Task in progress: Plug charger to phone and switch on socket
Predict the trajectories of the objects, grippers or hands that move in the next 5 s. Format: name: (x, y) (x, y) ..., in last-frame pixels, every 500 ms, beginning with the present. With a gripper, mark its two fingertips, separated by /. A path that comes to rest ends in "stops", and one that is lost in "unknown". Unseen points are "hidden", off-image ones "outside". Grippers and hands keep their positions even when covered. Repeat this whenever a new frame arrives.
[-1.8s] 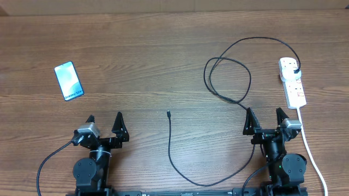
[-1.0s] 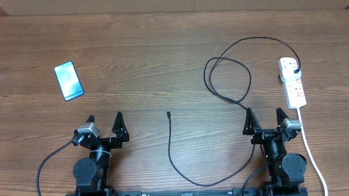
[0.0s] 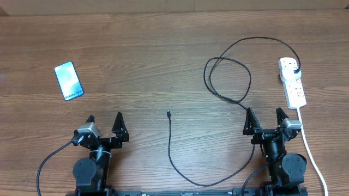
robot's left gripper: (93, 116)/(119, 113) (95, 116)/(120, 113) (82, 113)/(111, 106) (71, 85)/(101, 76) (60, 83)/(88, 73) (54, 74)/(79, 63) (55, 82)/(79, 72) (52, 84)/(75, 74) (55, 79)/(78, 69) (58, 83)/(80, 73) (59, 82)/(79, 74)

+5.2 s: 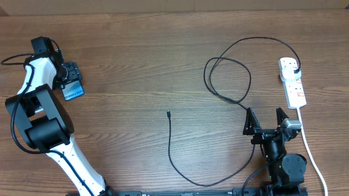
blue-screen smartphone: (69, 81) (69, 81) (89, 72) (109, 63) (128, 59) (144, 73) (157, 84) (158, 81) (155, 78) (154, 74) (150, 76)
robot's left gripper: (60, 82)/(77, 75) (60, 82)/(77, 75) (60, 82)/(77, 75) (69, 78)/(85, 72) (130, 56)/(147, 52) (147, 75)/(166, 72) (154, 88)/(172, 81) (150, 85)/(165, 72) (153, 85)/(165, 70) (150, 81)/(160, 64) (145, 84)/(156, 68)

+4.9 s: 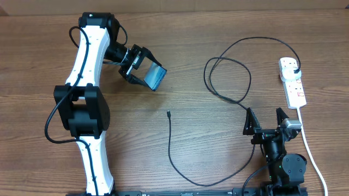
blue-screen smartphone: (153, 75) (138, 79) (152, 79) (154, 78) (156, 77) (159, 78) (162, 78) (163, 77) (165, 75) stops
robot's left gripper: (148, 83)/(159, 66) (133, 85)/(148, 73) (143, 79)/(160, 71) (144, 78)/(161, 70) (147, 78)/(163, 69) (149, 79)/(164, 70) (153, 81)/(167, 70) (161, 80)/(174, 66) (162, 80)/(175, 67) (159, 78)/(172, 64) (159, 77)/(172, 64)
robot's right gripper: (250, 109)/(277, 110) (250, 109)/(277, 110) (245, 110)/(267, 109) (234, 116)/(239, 117) (217, 124)/(225, 122) (203, 114)/(217, 114) (175, 89)/(192, 89) (175, 84)/(191, 85) (176, 79)/(189, 82) (177, 77)/(187, 80) (175, 77)/(181, 79)

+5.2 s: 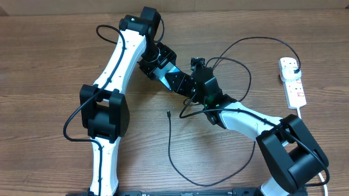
blue-screen smartphone: (166, 73) (167, 73) (167, 74) (171, 79) (191, 68) (191, 76) (177, 78) (176, 69) (175, 59) stops
robot's left gripper: (160, 77)/(172, 64) (161, 78)/(174, 64) (162, 78)/(175, 65) (159, 77)/(174, 64) (142, 80)/(163, 70) (135, 102)/(155, 95) (143, 94)/(164, 85) (150, 80)/(167, 66) (156, 65)/(166, 46) (161, 54)/(169, 37) (172, 53)/(175, 37)
robot's right gripper: (175, 77)/(181, 79) (175, 77)/(181, 79) (178, 77)/(181, 78) (183, 81)/(183, 81) (202, 73)/(202, 73) (202, 81)/(202, 81) (186, 83)/(186, 83) (187, 74)/(187, 74) (186, 65)/(186, 65) (186, 60)/(186, 60) (185, 64)/(185, 64)

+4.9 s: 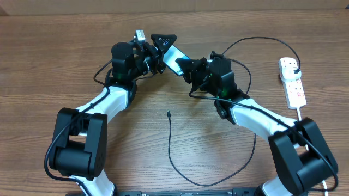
blue-screen smartphone: (174, 59) (173, 56) (172, 53) (171, 52) (170, 51) (170, 51) (170, 50) (156, 56) (147, 60) (139, 61) (136, 60)
robot's left gripper: (172, 53)/(176, 37) (173, 52)/(175, 36) (173, 49)/(173, 38) (173, 48)/(173, 42) (173, 48)/(173, 44) (174, 47)/(174, 47) (174, 48)/(174, 47) (158, 53)/(158, 53) (149, 58)/(149, 58) (141, 56)/(141, 56) (140, 56)/(140, 56)
robot's right gripper: (185, 64)/(185, 64) (184, 62)/(184, 62) (184, 60)/(184, 60) (183, 59)/(183, 59) (182, 59)/(182, 59) (179, 59)/(180, 62) (172, 63)/(179, 70) (174, 77)/(188, 80) (178, 88)/(194, 88) (169, 108)/(187, 102) (172, 114)/(185, 109)

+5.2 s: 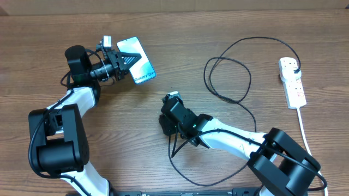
blue-screen smartphone: (136, 60) (135, 60) (134, 60) (135, 61) (143, 64) (145, 65) (145, 65) (150, 62) (154, 56) (147, 54) (144, 53)
black charger cable plug: hidden hidden hidden (164, 99) (157, 102) (155, 97) (156, 93) (161, 95) (166, 96) stops
robot's left gripper: (140, 56)/(140, 56) (140, 56)/(140, 56) (137, 56)/(137, 56) (138, 57)/(138, 57) (148, 60)/(148, 60) (149, 62)/(149, 62) (149, 62)/(149, 62) (152, 56)/(152, 56) (158, 52)/(158, 52) (147, 50)/(147, 49) (148, 50)/(148, 50)
robot's right gripper: (171, 120)/(182, 115) (174, 119)/(181, 116) (178, 117)/(178, 117) (174, 110)/(174, 110) (166, 108)/(166, 108) (163, 104)/(163, 104) (164, 100)/(164, 100) (177, 99)/(177, 99) (178, 103)/(186, 102) (165, 105)/(186, 97) (171, 100)/(183, 96)

